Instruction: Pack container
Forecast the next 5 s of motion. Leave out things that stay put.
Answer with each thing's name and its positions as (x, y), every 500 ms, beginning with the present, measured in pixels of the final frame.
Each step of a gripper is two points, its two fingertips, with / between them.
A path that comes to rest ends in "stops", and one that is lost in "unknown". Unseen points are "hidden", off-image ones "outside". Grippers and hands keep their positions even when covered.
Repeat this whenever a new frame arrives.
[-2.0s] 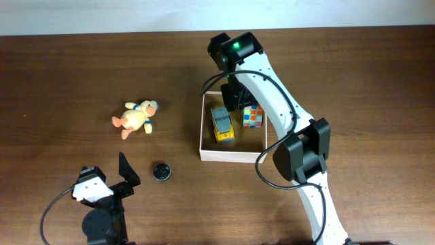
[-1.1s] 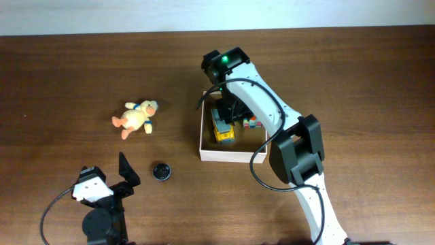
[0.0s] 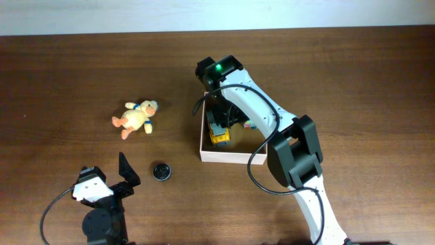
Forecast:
robot's right gripper: (230, 128)/(240, 124) (230, 127)/(240, 124) (226, 116)/(236, 112) (230, 114)/(242, 109) (226, 124)/(236, 117) (222, 132)/(233, 125) (220, 131)/(230, 122) (218, 141)/(230, 130) (215, 138)/(227, 128) (215, 134)/(226, 123) (212, 130)/(224, 119)

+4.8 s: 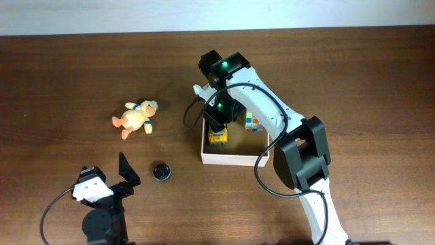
robot's right gripper: (213, 132)/(225, 121) (211, 128)/(223, 118) (211, 123)/(223, 112) (225, 120)/(239, 110) (233, 115)/(246, 107) (228, 116)/(239, 110) (218, 118)/(229, 112) (229, 112)/(240, 107) (230, 119)/(242, 114) (226, 121)/(237, 115) (224, 129)/(235, 123)

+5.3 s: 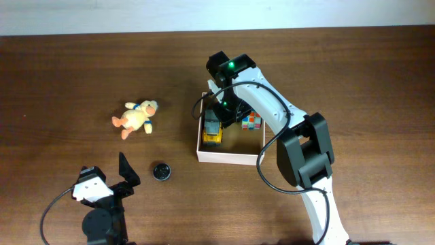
robot's right gripper: (223, 128)/(234, 122) (221, 127)/(231, 121) (219, 120)/(230, 114) (225, 111)/(237, 105) (235, 83)/(252, 76) (279, 85)/(312, 81) (274, 111)/(304, 109) (273, 119)/(298, 118) (273, 120)/(298, 119) (275, 126)/(296, 126) (279, 124)/(292, 124)

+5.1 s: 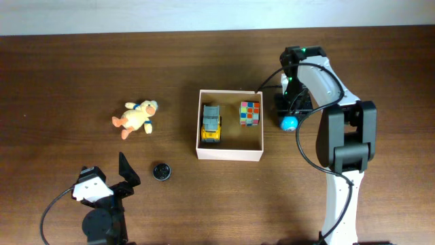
blue ball: (289, 122) (291, 101) (276, 83) (235, 97) (231, 107) (229, 111) stops
robot's right gripper: (280, 123)/(293, 123) (283, 99)/(297, 99) (260, 82)/(274, 79) (226, 99)/(239, 94) (224, 105)/(236, 99) (219, 107)/(238, 97) (211, 101)/(231, 89) (191, 97)/(212, 82) (273, 60)/(301, 63) (281, 79)/(313, 83) (282, 79)/(313, 83)

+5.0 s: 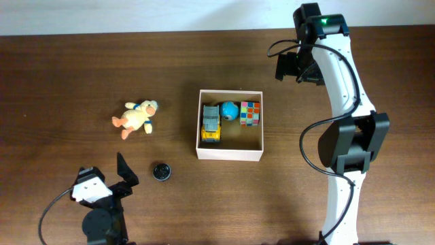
small black round disc: (161, 171) (161, 171) (161, 171) (161, 171) (161, 171) (161, 171) (161, 171) (161, 171) (161, 172) (161, 170) (162, 149)
robot's left gripper: (82, 168)/(116, 153) (68, 165)/(103, 147) (64, 146)/(102, 127) (80, 111)/(116, 97) (106, 110)/(139, 99) (132, 148)/(161, 137) (151, 161)/(179, 155) (147, 174)/(175, 167) (151, 172)/(174, 166) (154, 175)/(170, 170) (156, 153)/(172, 149)
robot's right gripper: (281, 79)/(313, 83) (281, 79)/(313, 83) (283, 72)/(314, 77) (319, 66)/(346, 80) (329, 64)/(355, 81) stops

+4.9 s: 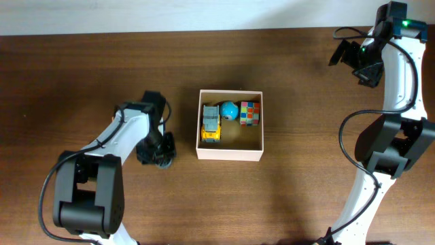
small black round disc: (162, 160) (162, 105) hidden (229, 114) hidden hidden (243, 128) (246, 131) (250, 135) stops
robot's left gripper: (155, 162)/(172, 158) (158, 108)/(174, 103) (174, 79)/(191, 76) (217, 100)/(234, 102) (227, 117)/(243, 121) (239, 119)/(254, 124) (238, 124)/(254, 129) (240, 118)/(259, 126) (239, 114)/(263, 123) (203, 78)/(228, 82) (126, 89)/(152, 86)

